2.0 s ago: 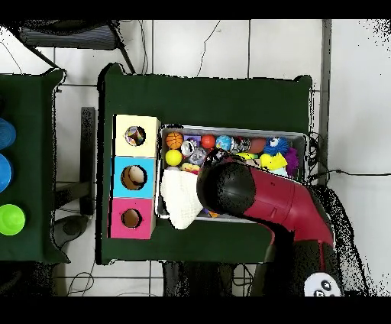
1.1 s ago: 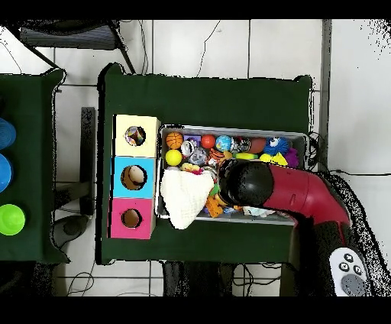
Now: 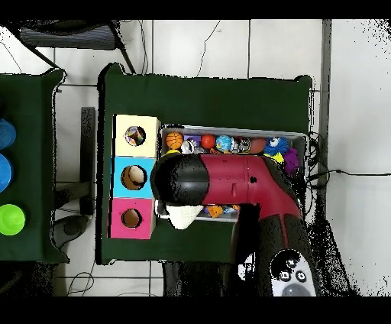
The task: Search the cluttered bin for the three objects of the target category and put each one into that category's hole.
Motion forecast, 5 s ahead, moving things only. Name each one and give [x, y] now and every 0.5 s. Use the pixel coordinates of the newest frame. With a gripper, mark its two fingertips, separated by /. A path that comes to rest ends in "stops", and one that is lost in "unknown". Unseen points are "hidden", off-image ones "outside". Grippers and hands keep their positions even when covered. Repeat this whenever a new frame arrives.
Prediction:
long orange toy brick: [239, 193] [239, 193] [239, 193] [239, 193] [243, 193] [247, 194] [246, 190] [236, 190] [229, 191] stops
gripper: [190, 166]/[205, 169] [206, 164]/[219, 166] [226, 172]/[238, 175] [239, 187]/[251, 191] [249, 192]/[260, 195] [256, 193]/[267, 196] [257, 189]/[269, 192] [258, 186]/[263, 187] [255, 188]/[255, 188] [264, 185]/[264, 185] [273, 182]/[273, 182]

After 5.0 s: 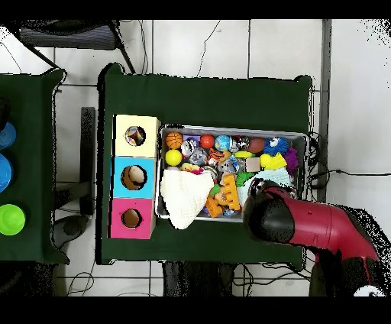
gripper: [273, 182]/[273, 182] [265, 183]/[278, 187] [258, 194]/[270, 199] [243, 197]/[254, 201] [238, 191]/[249, 195] [239, 192]/[250, 195] [241, 192]/[253, 195] [251, 192]/[263, 196] [253, 187]/[265, 190] [250, 196]/[256, 198] [255, 196]/[255, 196]

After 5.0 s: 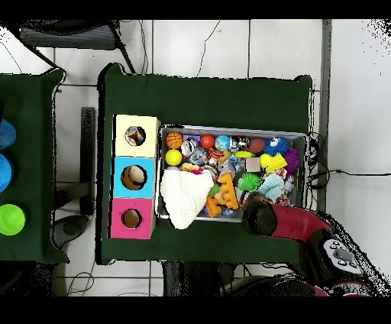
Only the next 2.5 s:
light blue cloth: [267, 193] [266, 186] [265, 173] [256, 164] [230, 162] [215, 160]
gripper: [255, 195]/[255, 195] [258, 186]/[258, 186] [257, 175]/[257, 175] [247, 170]/[247, 170] [218, 171]/[218, 171] [206, 171]/[217, 174]

